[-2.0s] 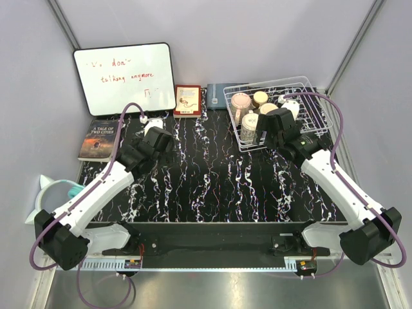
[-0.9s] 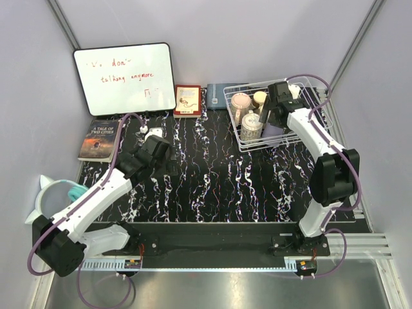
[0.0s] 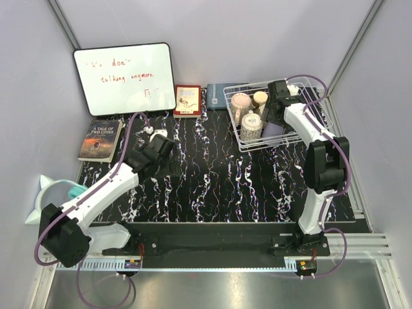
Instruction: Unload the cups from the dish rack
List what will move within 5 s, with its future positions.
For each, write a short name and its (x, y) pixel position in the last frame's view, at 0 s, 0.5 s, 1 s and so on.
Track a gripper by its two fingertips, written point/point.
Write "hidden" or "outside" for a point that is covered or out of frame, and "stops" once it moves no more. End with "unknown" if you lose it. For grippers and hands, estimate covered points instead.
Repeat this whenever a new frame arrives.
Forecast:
purple plastic cup: (273, 133) (273, 133) (273, 124) (261, 108) (232, 125) (216, 130) (208, 129) (202, 131) (195, 131) (156, 118) (142, 121)
robot's left gripper: (153, 172)/(175, 171) (154, 171)/(177, 170) (156, 166)/(179, 165) (160, 155)/(182, 150) (188, 146)/(202, 140) (196, 135)/(204, 130) (204, 130)/(206, 128) (205, 129)/(205, 129) (200, 129)/(200, 129) (160, 110)/(162, 109) (143, 123)/(145, 122)
robot's right gripper: (268, 121)/(286, 126) (269, 121)/(284, 126) (273, 111)/(288, 117) (265, 96)/(279, 103) (238, 115)/(244, 124) (223, 120)/(228, 126) (216, 119)/(218, 126) (211, 121)/(212, 128) (213, 122)/(219, 130) (240, 120)/(258, 129) (252, 142)/(273, 149)

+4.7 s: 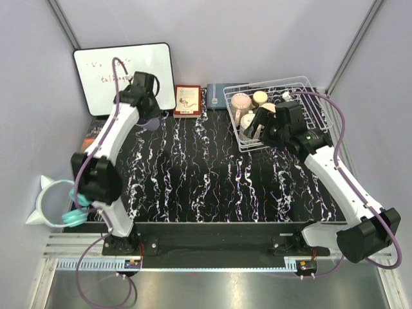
purple plastic cup: (148, 120) (139, 121) (134, 122) stops
robot's left gripper: (154, 116)/(156, 115) (140, 120)/(142, 119) (141, 121)/(143, 121) (136, 120)/(148, 114) (122, 93)/(142, 79) (147, 144)/(170, 137) (145, 158)/(168, 152) (150, 160)/(173, 154) (153, 159)/(175, 154) stops
robot's right gripper: (245, 132)/(265, 141) (253, 143)/(274, 150) (252, 144)/(274, 151) (252, 144)/(274, 151) (257, 126)/(280, 132) (249, 117)/(270, 122) (247, 111)/(267, 117) (240, 117)/(261, 121) (246, 117)/(267, 121) (246, 123)/(267, 126) (245, 121)/(265, 123)

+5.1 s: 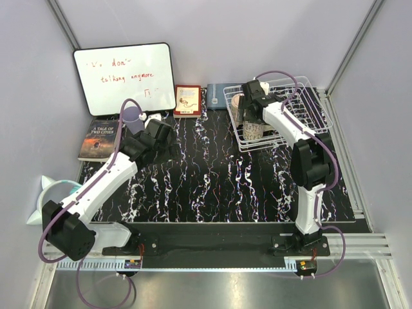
patterned white mug with orange interior: (253, 127) (254, 127) (254, 128) (256, 128) (258, 128) (254, 123) (250, 121) (248, 121) (242, 116) (239, 119) (238, 118)
robot's left gripper: (155, 159)/(178, 154) (156, 160)/(178, 155) (157, 160)/(180, 156) (157, 160)/(180, 156) (158, 160)/(180, 155) (162, 155)/(184, 150) (183, 144)/(202, 138) (208, 135)/(216, 125) (218, 118)/(221, 111) (227, 115)/(227, 107) (237, 115)/(237, 113)
robot's right gripper: (245, 121)/(265, 123) (245, 123)/(266, 125) (248, 128)/(265, 130) (249, 129)/(268, 132) (251, 130)/(271, 132) (247, 123)/(267, 127) (248, 123)/(265, 131) (250, 116)/(257, 127) (247, 114)/(249, 125) (245, 118)/(247, 129) (243, 119)/(244, 129)

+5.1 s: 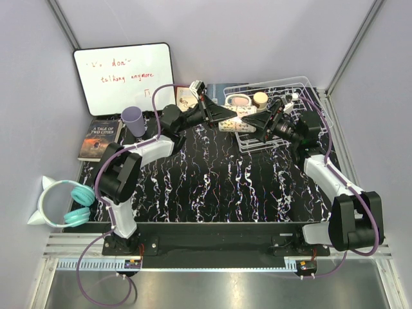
patterned white mug with orange interior: (238, 118) (236, 120) (214, 120) (180, 123) (146, 154) (139, 162) stops
robot's left gripper: (237, 114)/(237, 114) (235, 117)/(235, 116) (222, 120)/(222, 119) (187, 117)/(189, 117) (148, 154)/(151, 154) (147, 158)/(149, 158) (146, 154)/(148, 153) (137, 155)/(150, 147) (137, 148)/(157, 137) (157, 151)/(180, 146) (161, 157)/(184, 153)
robot's right gripper: (242, 119)/(244, 128) (241, 121)/(243, 131) (237, 124)/(241, 133) (241, 116)/(251, 125) (248, 126)/(266, 135) (248, 130)/(267, 138) (248, 132)/(267, 140) (248, 133)/(267, 140) (254, 122)/(275, 129) (245, 106)/(265, 111) (237, 113)/(254, 116)

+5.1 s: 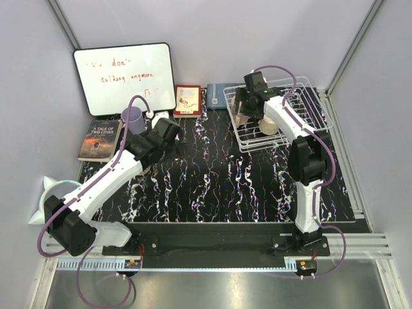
pink mug: (241, 109) (241, 109) hidden (241, 111) (241, 111) hidden (241, 111) (241, 111) (241, 111) (243, 113) (246, 99)
robot's left gripper: (161, 157)/(184, 153) (162, 161)/(185, 157) (162, 163)/(185, 160) (164, 163)/(187, 160) (165, 167)/(188, 165) (164, 168)/(187, 166) (166, 169)/(188, 167) (166, 169)/(188, 167) (166, 169)/(188, 169) (166, 169)/(189, 168) (173, 161)/(195, 159)
robot's right gripper: (235, 114)/(252, 117) (231, 120)/(246, 121) (229, 121)/(246, 123) (231, 107)/(249, 110) (232, 115)/(248, 117) (230, 121)/(246, 123) (232, 109)/(250, 111) (237, 115)/(251, 116) (239, 116)/(248, 117) (241, 119)/(245, 119) (244, 108)/(248, 108)

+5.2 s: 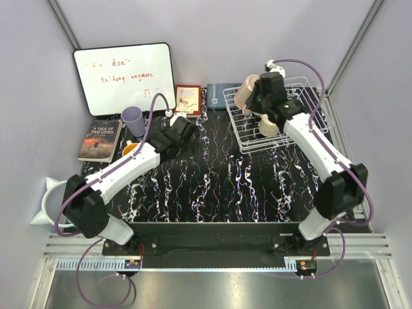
pink mug: (247, 93) (255, 112) (244, 116) (241, 119) (237, 121) (233, 123) (214, 133) (177, 150) (150, 185) (147, 191) (144, 189)
teal cat-ear headphones: (66, 203) (66, 203) (67, 203) (68, 203) (68, 204) (70, 204) (70, 204) (71, 204) (72, 205) stops
robot's left gripper: (176, 156)/(199, 153) (206, 137)/(214, 127) (225, 123)/(227, 115) (232, 114)/(233, 108) (239, 119)/(239, 112) (239, 119)/(240, 118) (221, 120)/(222, 119) (183, 141)/(186, 141) (156, 182)/(159, 181) (152, 187)/(155, 185) (150, 181)/(153, 180)
robot's right gripper: (249, 102)/(253, 103) (251, 126)/(253, 128) (247, 123)/(247, 125) (242, 128)/(242, 131) (236, 132)/(237, 134) (235, 137)/(237, 141) (237, 136)/(246, 144) (252, 142)/(267, 149) (252, 145)/(267, 152) (253, 147)/(269, 154) (254, 150)/(269, 156)

